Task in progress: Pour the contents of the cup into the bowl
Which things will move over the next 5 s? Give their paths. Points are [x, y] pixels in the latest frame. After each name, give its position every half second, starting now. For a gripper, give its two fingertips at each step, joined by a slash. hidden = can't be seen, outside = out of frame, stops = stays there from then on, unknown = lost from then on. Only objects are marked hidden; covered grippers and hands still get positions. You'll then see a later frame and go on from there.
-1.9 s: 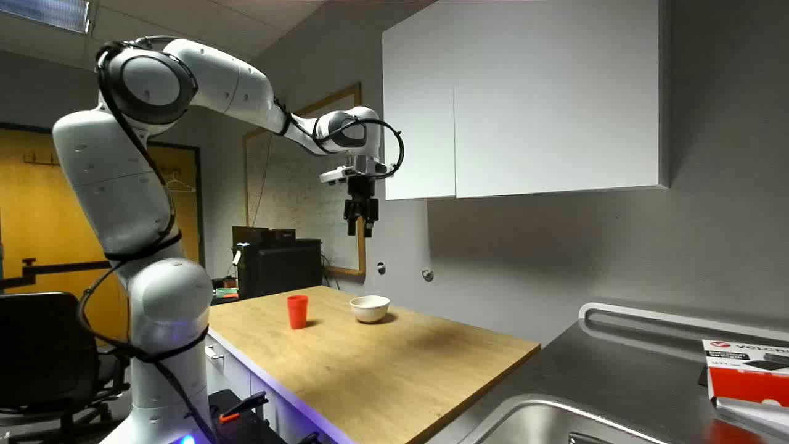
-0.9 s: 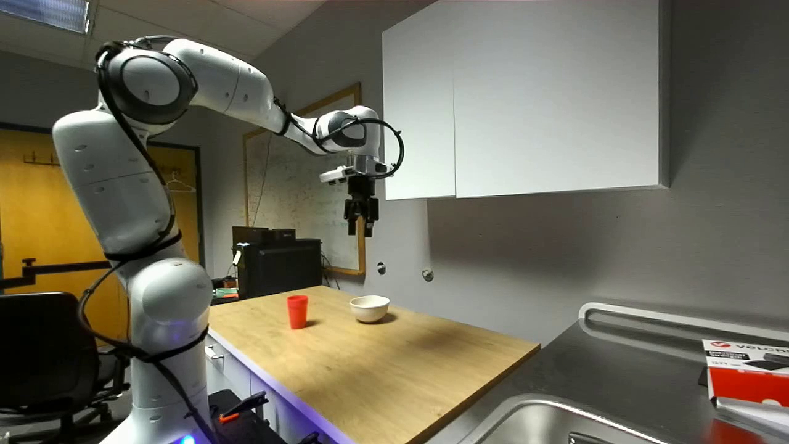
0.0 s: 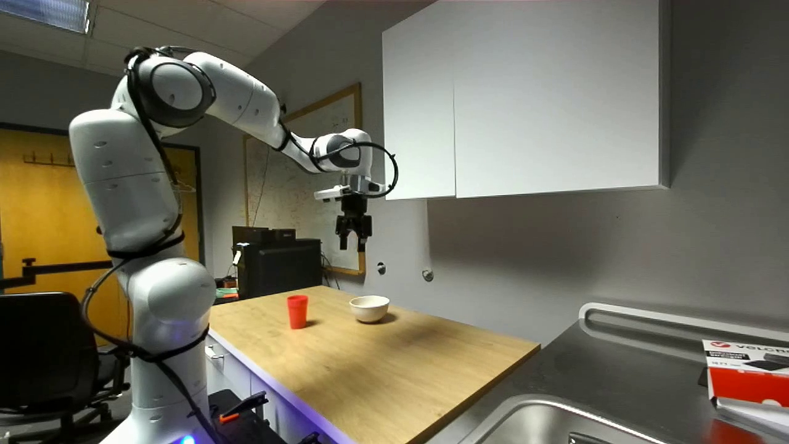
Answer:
gripper: [362, 251]/[345, 249] [340, 270]/[321, 269] [315, 284]/[294, 287] [292, 292]/[268, 297] [281, 292]/[257, 298] [280, 292]/[254, 297] [296, 289]/[271, 292] [305, 298]/[281, 295] [301, 308]/[279, 303] [289, 316]/[280, 314] [290, 305]/[289, 305]

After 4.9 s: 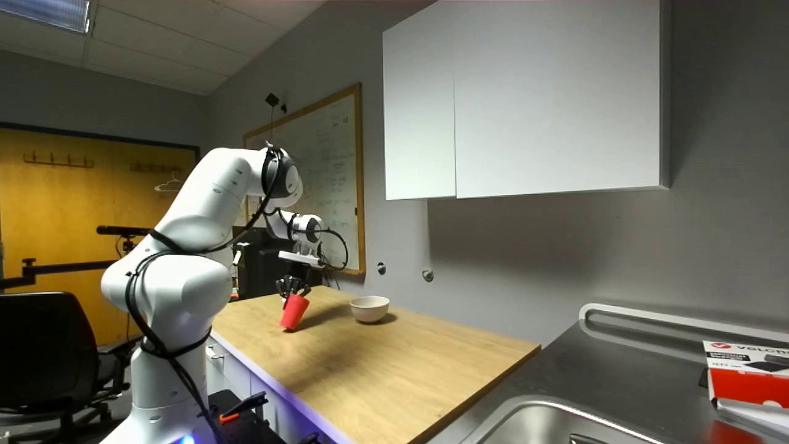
red plastic cup: [293, 311] [310, 284] [329, 272] [348, 261] [355, 263] [350, 269] [344, 273] [343, 274] [344, 270] [347, 263] hidden
gripper: [288, 310]/[286, 309] [303, 283]/[301, 283] [327, 260]/[326, 260] [347, 250]/[345, 249] [351, 258]/[350, 257] [345, 268]/[344, 267] [341, 269]/[340, 267] [341, 267]/[341, 266] [344, 262]/[344, 261] [347, 255]/[347, 254] [349, 252]/[349, 250]

